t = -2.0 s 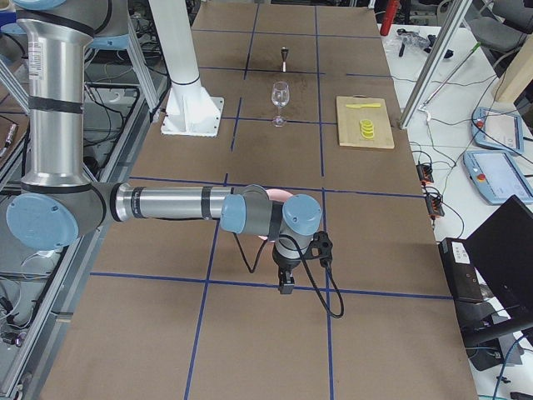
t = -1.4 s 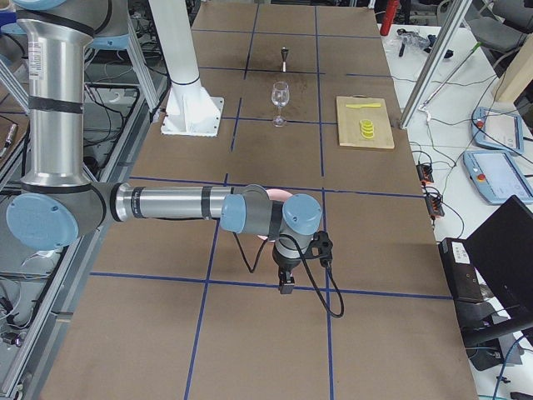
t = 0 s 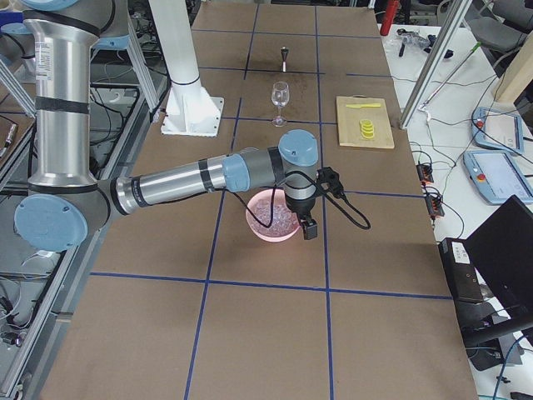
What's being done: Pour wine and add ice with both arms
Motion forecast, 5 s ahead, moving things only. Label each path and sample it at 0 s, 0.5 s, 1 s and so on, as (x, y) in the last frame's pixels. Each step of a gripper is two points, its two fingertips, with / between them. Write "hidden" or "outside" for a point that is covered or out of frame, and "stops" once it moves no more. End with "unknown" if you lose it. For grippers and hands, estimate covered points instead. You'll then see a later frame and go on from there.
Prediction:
robot's left gripper: outside outside/(311, 4) (315, 16)/(310, 22) (306, 30)/(302, 36) (294, 39)/(291, 47) (286, 45)/(283, 53) (284, 49)/(282, 58) (284, 56)/(281, 65) (284, 59)/(281, 67) stops

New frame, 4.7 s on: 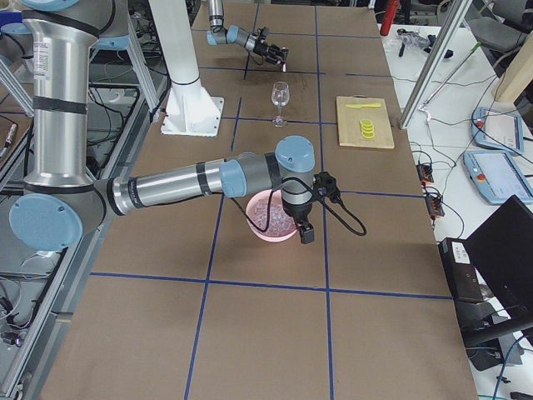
steel jigger: (284, 59) (284, 59) (284, 59) (284, 59) (285, 59) (286, 59) (289, 60) (291, 63) (292, 68) stops
robot's left gripper: (284, 62)/(282, 68) (284, 63)/(282, 69) (284, 63)/(282, 68) (284, 64)/(283, 66) (284, 64)/(283, 66) (285, 61)/(284, 63) (288, 63)/(287, 65) (291, 68)/(290, 70) (293, 73)/(291, 75) stops

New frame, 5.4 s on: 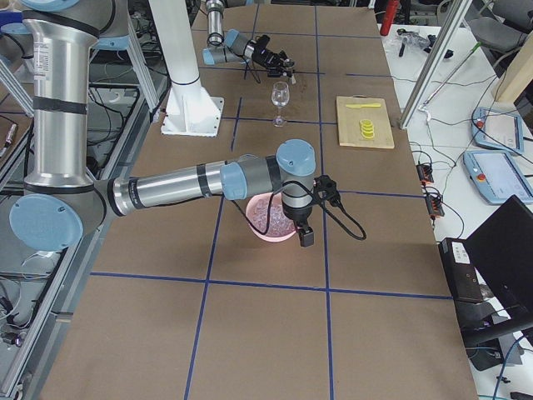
steel jigger: (290, 72) (287, 73) (286, 73) (286, 71) (285, 70) (285, 70) (285, 69) (286, 67) (287, 61) (288, 55) (286, 50)
robot's left gripper: (292, 76)/(290, 79) (291, 78)/(289, 82) (288, 78)/(286, 82) (287, 76)/(286, 81) (288, 73)/(287, 77) (288, 72)/(287, 76) (288, 72)/(287, 75) (288, 70)/(287, 74) (289, 62)/(288, 67) (290, 57)/(289, 62) (287, 53)/(286, 58)

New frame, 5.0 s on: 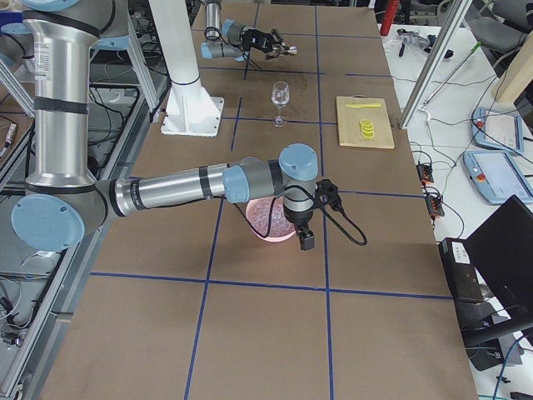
robot's left gripper: (287, 53)/(286, 58) (283, 45)/(281, 49) (280, 45)/(278, 49) (282, 52)/(280, 55) (286, 57)/(284, 59) (289, 59)/(287, 61) (292, 55)/(291, 57) (292, 55)/(290, 56) (288, 59)/(286, 61) (285, 62)/(284, 64) (284, 64)/(283, 66)

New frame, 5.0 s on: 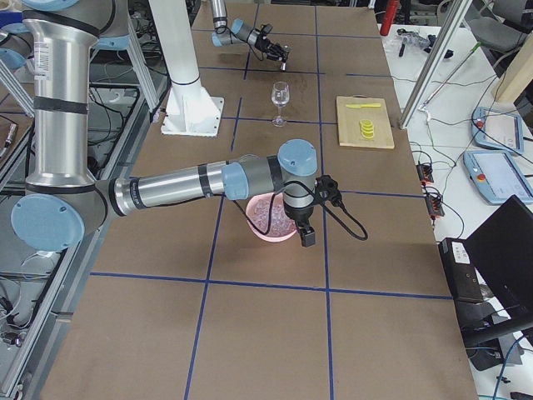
robot's left gripper: (284, 64)/(283, 66) (284, 64)/(283, 66) (284, 65)/(282, 67) (284, 64)/(281, 68) (284, 60)/(278, 68) (285, 55)/(279, 63) (290, 45)/(283, 53) (306, 33)/(298, 42) (323, 21)/(315, 30) outside/(319, 10) outside/(307, 8)

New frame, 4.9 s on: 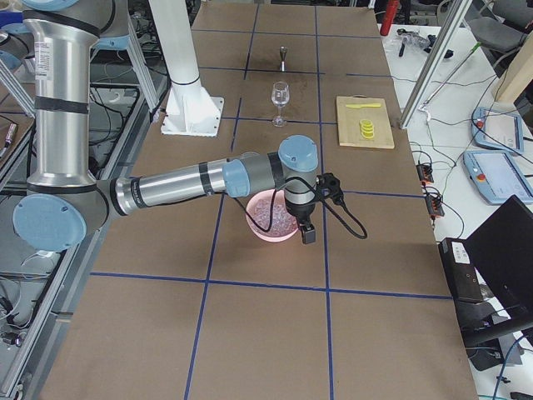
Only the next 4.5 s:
clear ice cube: (277, 217) (277, 217) (277, 217) (277, 217) (277, 217) (277, 217) (277, 217) (277, 217) (282, 201) (291, 174)
robot's left gripper: outside/(311, 9) outside/(296, 5) outside/(289, 3) outside/(292, 2) stops
robot's right gripper: (296, 216)/(306, 241) (297, 215)/(307, 240) (300, 197)/(308, 221) (297, 184)/(301, 206) (286, 197)/(285, 216) (283, 203)/(281, 219) (280, 210)/(278, 223) (279, 212)/(278, 222) (280, 203)/(280, 208) (293, 170)/(293, 174)

